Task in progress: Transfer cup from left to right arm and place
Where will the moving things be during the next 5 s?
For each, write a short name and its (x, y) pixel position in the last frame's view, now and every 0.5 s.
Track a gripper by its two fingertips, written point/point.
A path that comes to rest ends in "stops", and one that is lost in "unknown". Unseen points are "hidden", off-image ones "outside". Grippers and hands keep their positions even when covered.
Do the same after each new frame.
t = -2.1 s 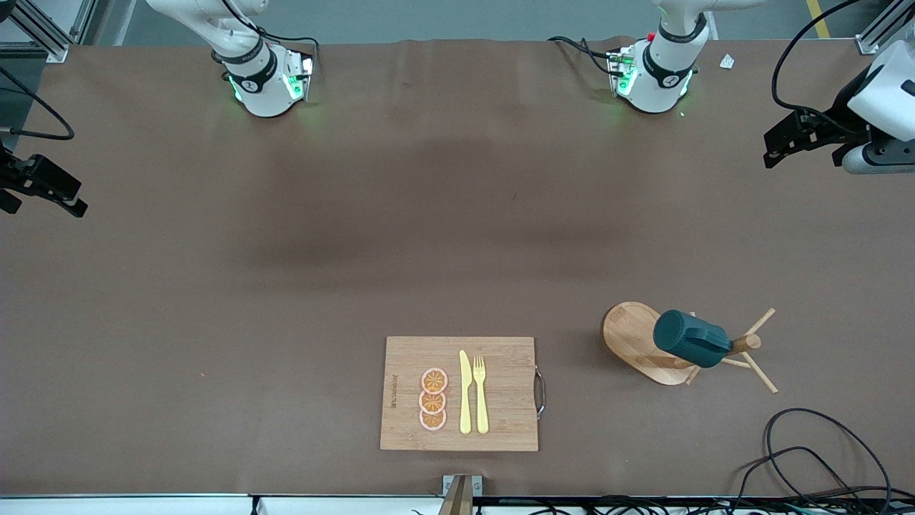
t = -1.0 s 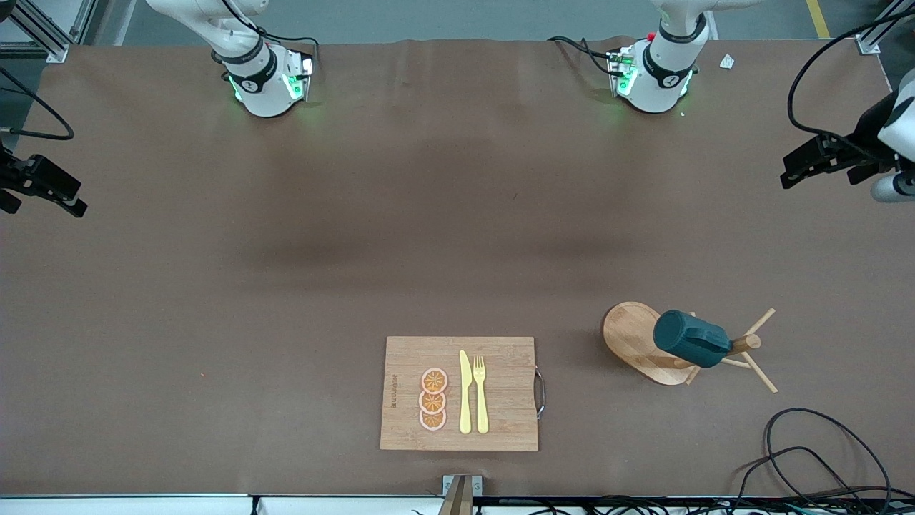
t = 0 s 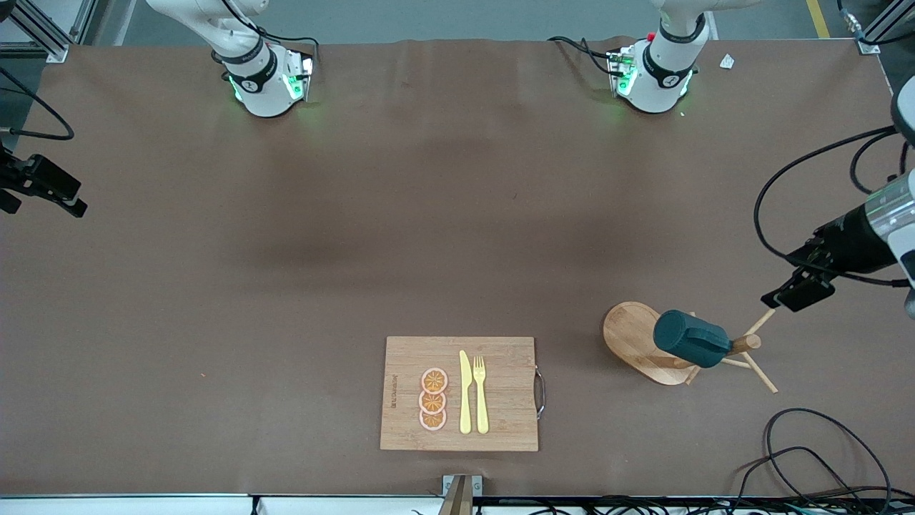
dark teal cup: (692, 338) (692, 338) (692, 338) (692, 338) (691, 340) (689, 345) (685, 347) (662, 341) (605, 315) (548, 304) (494, 297)
robot's left gripper: (767, 304)/(787, 265) (747, 321)/(759, 277) (726, 349)/(728, 303) (713, 365)/(708, 319) (702, 367)/(699, 322) (698, 373)/(694, 328) (692, 371)/(690, 331) (674, 367)/(674, 328) (605, 336)/(618, 300) (525, 321)/(547, 293) (473, 300)/(500, 280)

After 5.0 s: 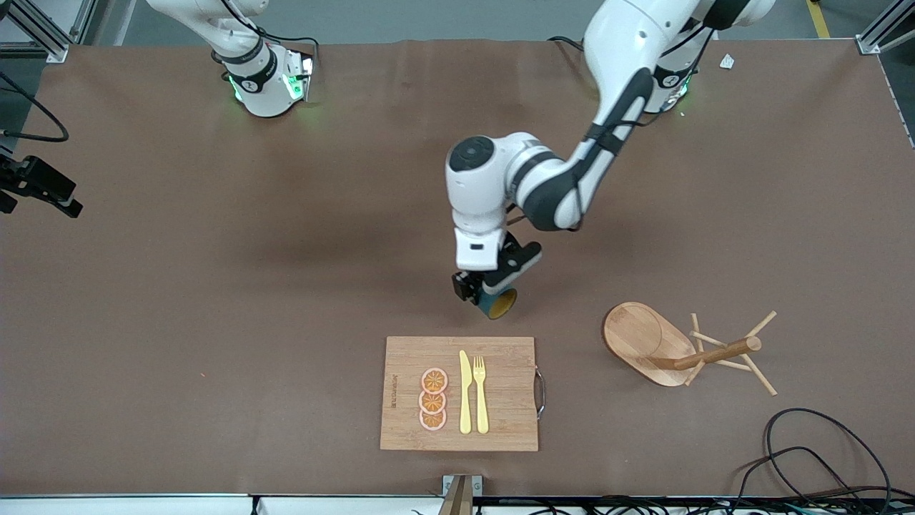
dark teal cup: (495, 298) (487, 279) (480, 267) (480, 262) (475, 266) stops
robot's left gripper: (475, 301)/(502, 281) (470, 287)/(499, 269) (464, 275)/(494, 258) (465, 272)/(493, 256) (457, 276)/(489, 262) (446, 237)/(478, 220) (434, 201)/(467, 179) (461, 254)/(492, 226) (524, 290)/(558, 256) (591, 303)/(629, 270) (663, 279)/(713, 258)
robot's right gripper: (14, 208)/(76, 212) (13, 208)/(75, 212) (13, 208)/(75, 212) (14, 208)/(75, 212) (14, 208)/(75, 212) (14, 208)/(75, 212) (15, 208)/(76, 212) (58, 218)/(116, 218) (156, 243)/(205, 251) (279, 276)/(316, 300) (401, 287)/(429, 315)

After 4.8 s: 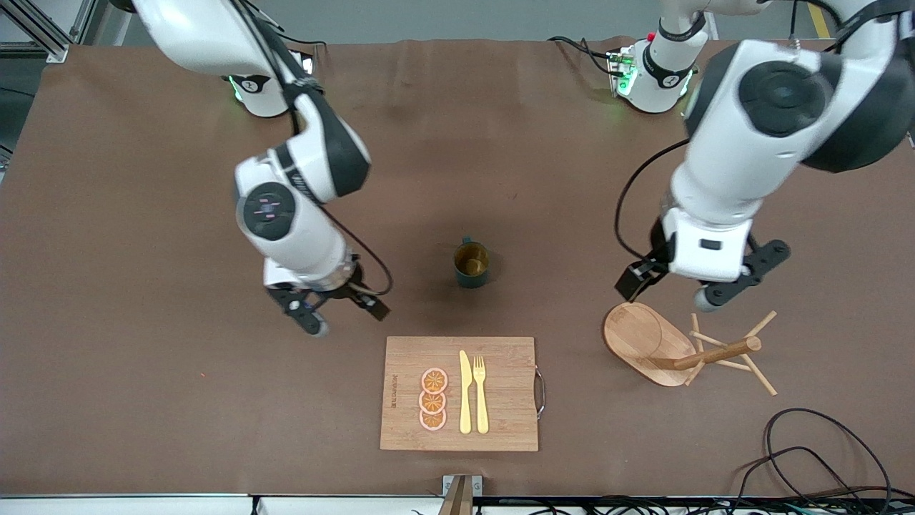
dark teal cup: (472, 265) (472, 265) (472, 265) (472, 265) (472, 265) (472, 265) (472, 265) (467, 266) (367, 289) (267, 313) (223, 320)
robot's left gripper: (628, 297)/(670, 268) (710, 251)/(766, 237) (764, 199)/(826, 193) (778, 176)/(839, 173) (764, 176)/(824, 175) (753, 174)/(813, 174) (756, 170)/(817, 170) (754, 170)/(815, 170) (758, 170)/(819, 169) stops
robot's right gripper: (345, 284)/(377, 312) (442, 280)/(468, 308) (458, 270)/(484, 297) (465, 271)/(489, 295) (464, 266)/(490, 292) (470, 259)/(497, 284) (480, 258)/(502, 276) (489, 268)/(493, 271) (438, 286)/(440, 287) (288, 316)/(290, 316) (209, 315)/(211, 315)

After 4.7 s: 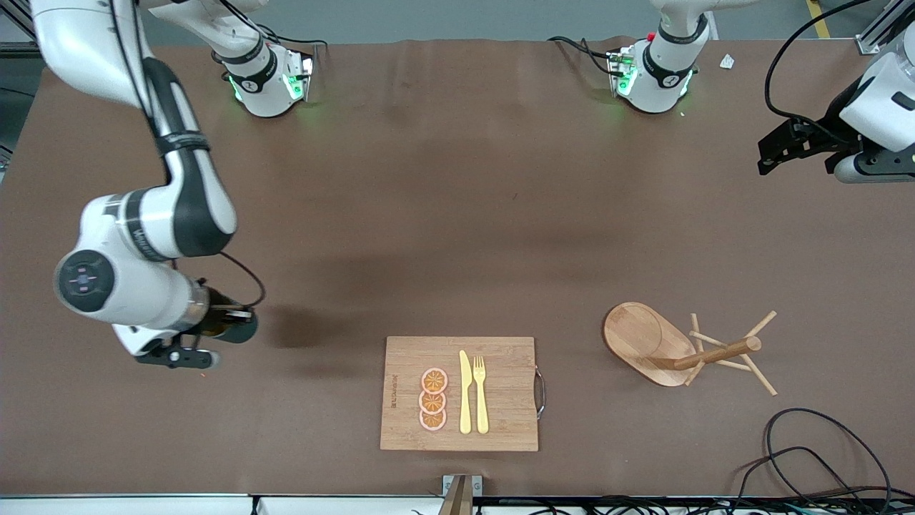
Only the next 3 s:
dark teal cup: (227, 322) (219, 319) (212, 317) stops
robot's right gripper: (239, 319)/(242, 319) (207, 311)/(209, 310) (215, 308)/(222, 307) (171, 311)/(207, 306) (84, 286)/(140, 280) outside/(66, 230) (7, 226)/(72, 225)

